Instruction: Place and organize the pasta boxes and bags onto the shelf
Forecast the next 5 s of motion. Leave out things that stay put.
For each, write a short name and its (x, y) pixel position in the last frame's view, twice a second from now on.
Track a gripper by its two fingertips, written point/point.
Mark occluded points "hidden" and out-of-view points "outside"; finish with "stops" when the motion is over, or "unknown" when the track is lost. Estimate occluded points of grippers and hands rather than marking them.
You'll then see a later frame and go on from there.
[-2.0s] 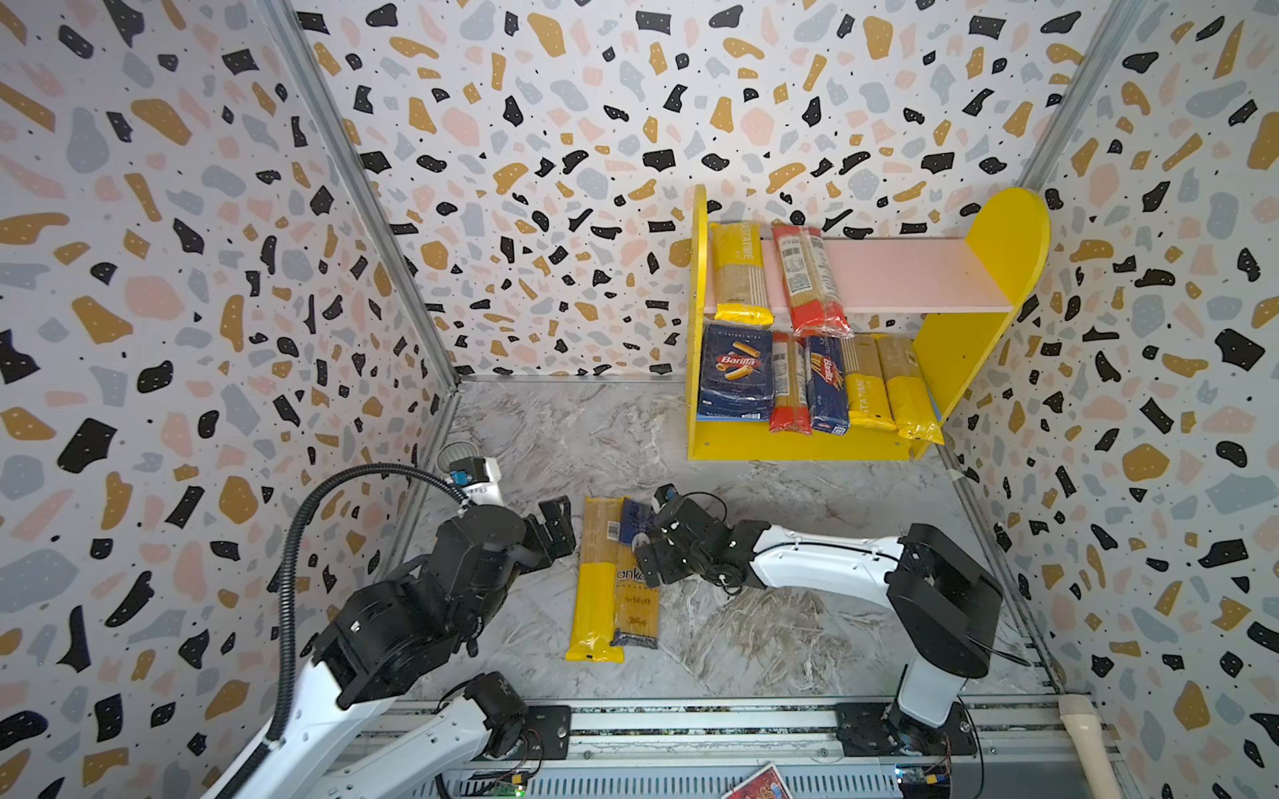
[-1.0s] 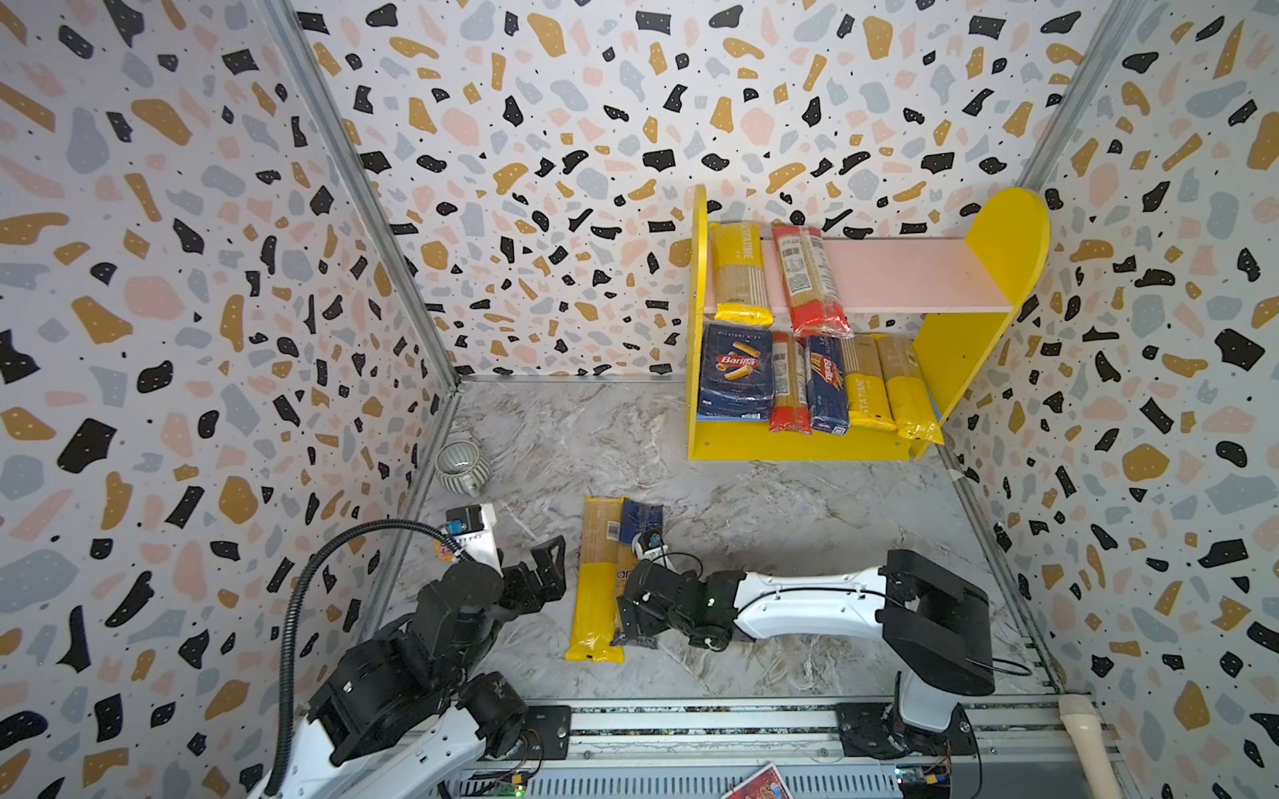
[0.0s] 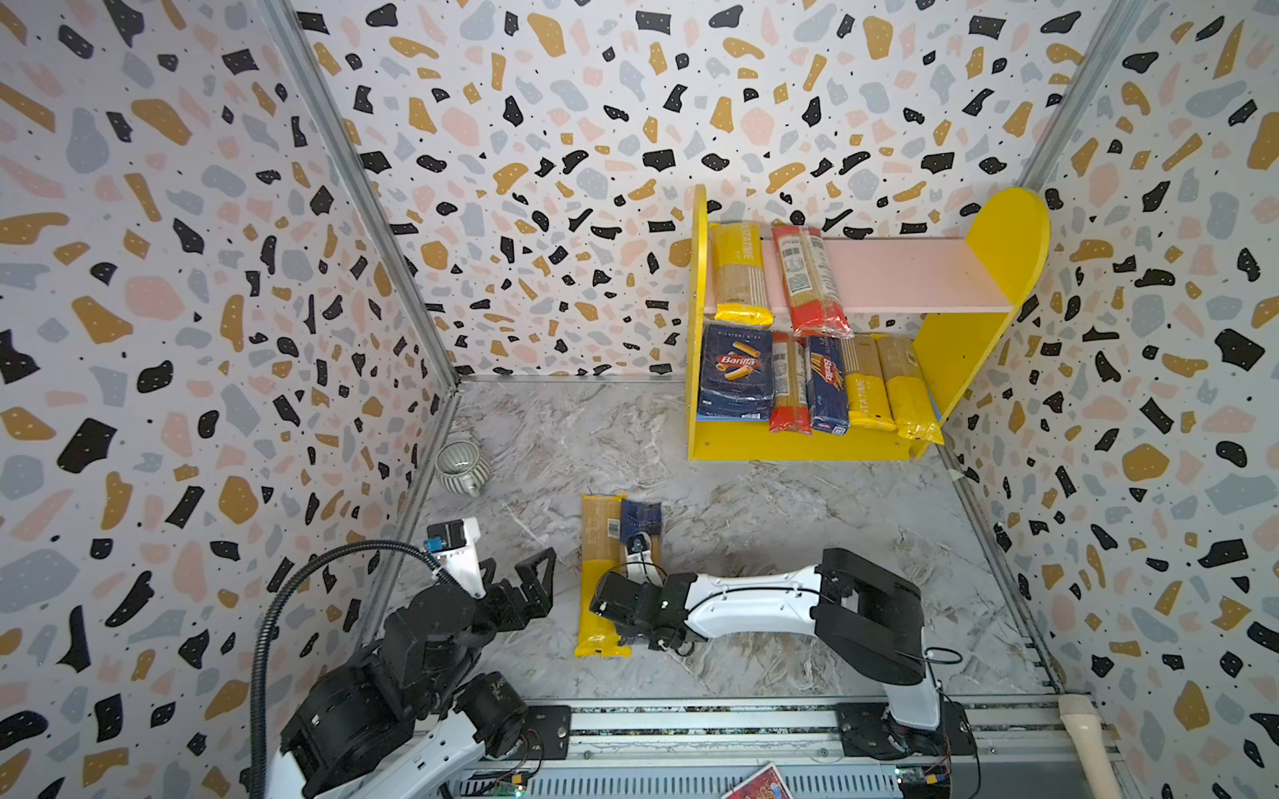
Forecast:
blue spaghetti bag: (639, 573) (675, 568) (735, 565) (747, 580) (753, 569) (773, 529) (806, 452) (853, 320) (919, 200) (883, 228) (837, 250)
robot's left gripper: (498, 562)/(553, 553) (496, 563)/(551, 554) (499, 558)/(556, 547) (515, 533)/(574, 521) (512, 525)/(572, 512) (513, 508)/(574, 495) (512, 500)/(574, 488) (519, 490)/(581, 481) (531, 476)/(594, 469) (544, 480)/(605, 475) (542, 485)/(603, 479)
robot's right gripper: (627, 605)/(663, 596) (679, 598)/(701, 593) (738, 597)/(754, 596) (755, 604)/(764, 607) (763, 593)/(766, 598) (793, 562)/(792, 564) (811, 508)/(807, 510) (873, 359)/(867, 366) (923, 241)/(922, 248) (881, 256)/(890, 261) (839, 264)/(854, 265)

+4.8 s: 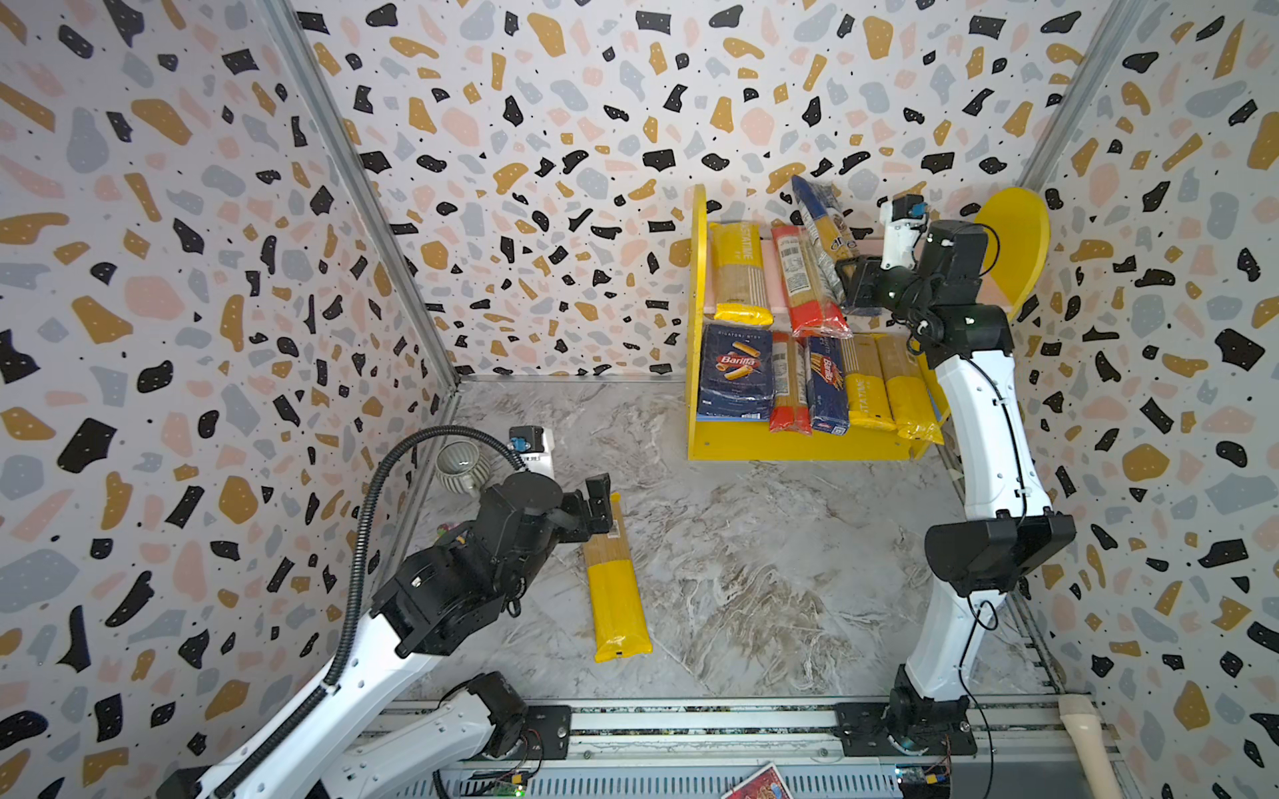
blue spaghetti bag: (833, 246) (843, 258) (856, 272) (870, 280) stops
yellow spaghetti bag: (614, 577) (614, 577) (614, 577) (614, 577) (614, 577) (614, 577) (614, 577) (613, 577) (608, 573) (614, 561) (660, 574)
robot's left gripper: (544, 484)/(606, 479) (540, 485)/(601, 479) (539, 488)/(600, 483) (513, 513)/(573, 506) (501, 555)/(556, 547) (512, 573)/(564, 563) (514, 576)/(566, 566) (502, 582)/(555, 572) (476, 592)/(529, 581) stops
robot's right gripper: (837, 265)/(851, 266) (856, 262)/(870, 263) (854, 280)/(893, 283) (870, 368)/(891, 368) (792, 527)/(800, 526) (727, 600)/(742, 598) (688, 591)/(709, 587) (615, 611)/(655, 590) (584, 609)/(630, 583) (606, 594)/(636, 581) (657, 596)/(669, 591)

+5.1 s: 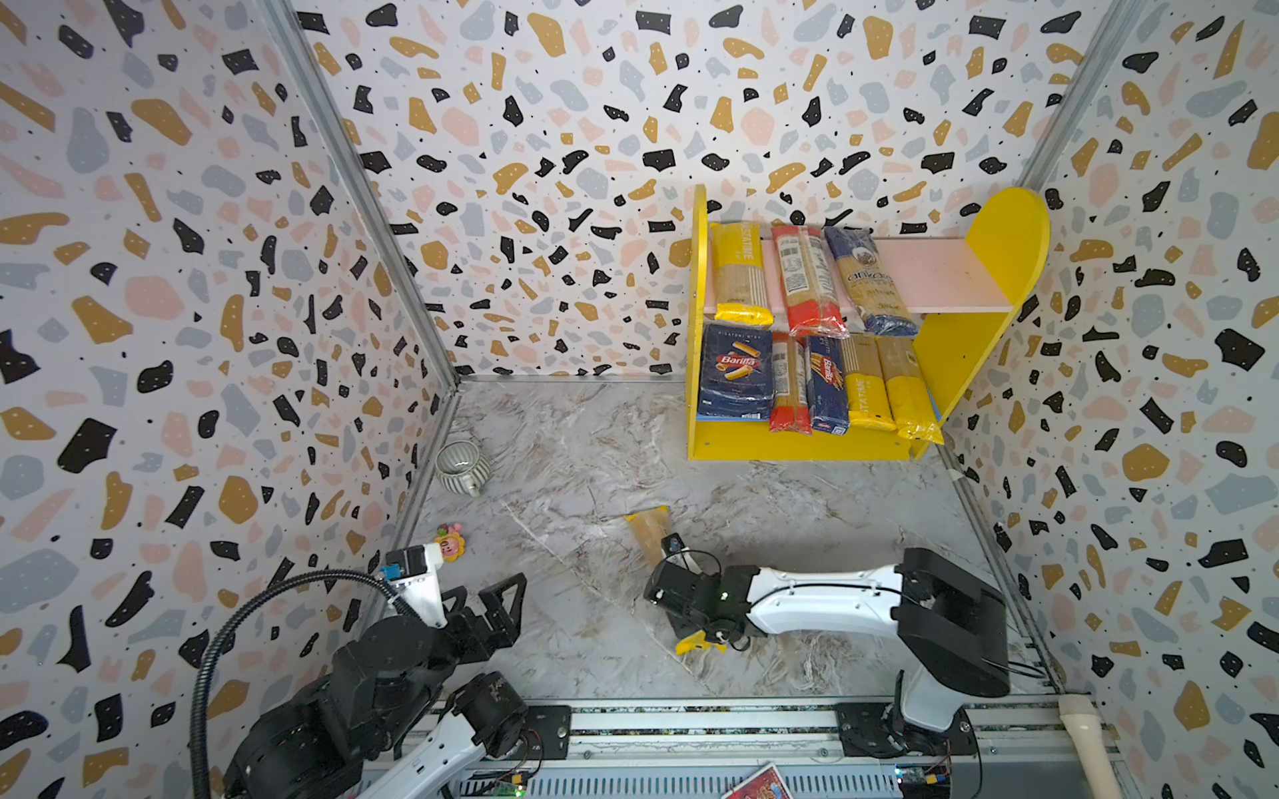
yellow spaghetti bag: (674, 579) (776, 549) (838, 485) (890, 367) (928, 282) (965, 252) (957, 256) (935, 276) stops
robot's left gripper: (469, 590)/(523, 578) (492, 569)/(547, 558) (516, 549)/(571, 539) (533, 529)/(588, 521) (548, 500)/(605, 494) (555, 481)/(614, 479) (564, 476)/(624, 475) (568, 476)/(627, 474) (564, 474)/(623, 472) (537, 501)/(597, 494) (524, 508)/(583, 497)
robot's right gripper: (680, 601)/(692, 596) (775, 574)/(789, 570) (834, 523)/(850, 521) (876, 412)/(896, 411) (905, 319)/(921, 320) (944, 280)/(959, 283) (935, 285)/(949, 287) (934, 265)/(962, 269) (919, 276)/(964, 282) (829, 427)/(885, 427) (804, 521)/(853, 512)

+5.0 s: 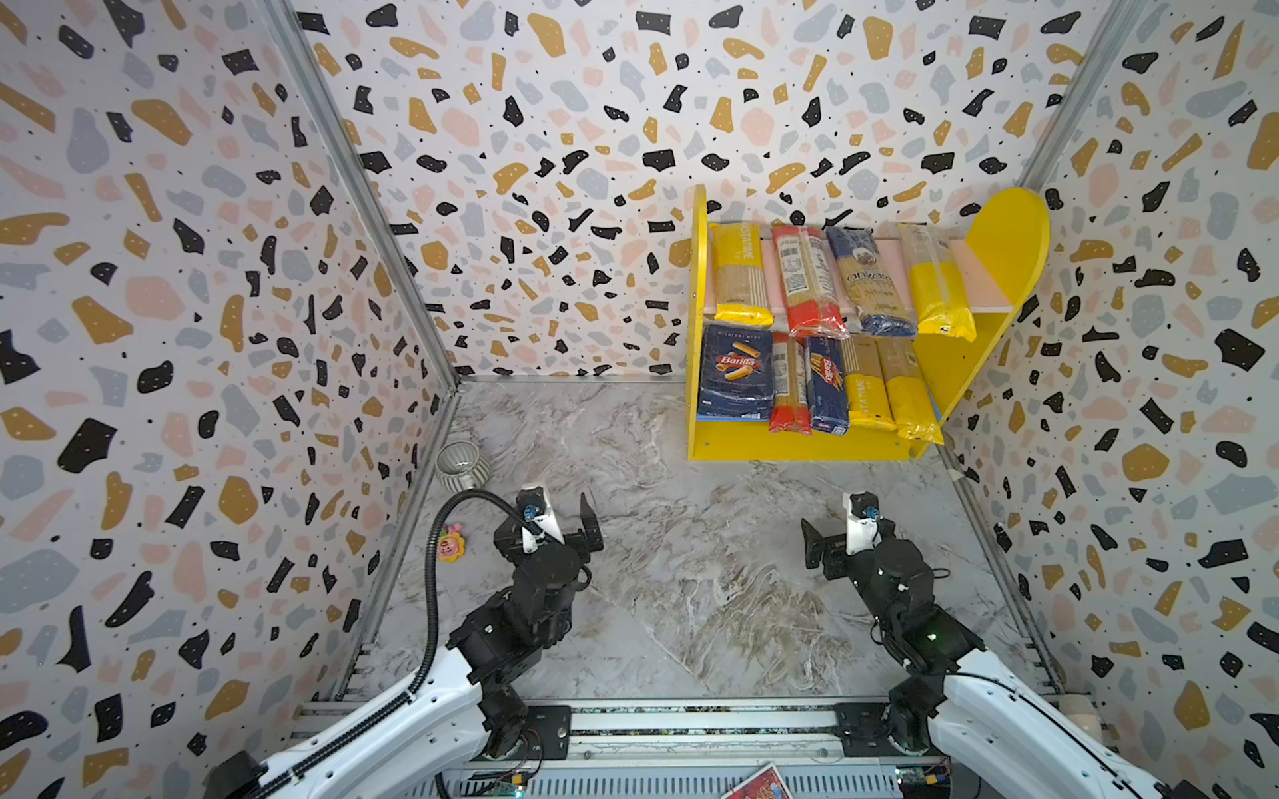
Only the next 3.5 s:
robot's left gripper: (521, 508)/(580, 496) (477, 528)/(530, 503) (460, 539)/(510, 513) (472, 507)/(522, 488) (482, 504)/(533, 489) stops
robot's right gripper: (805, 521)/(855, 512) (834, 497)/(884, 500) stops

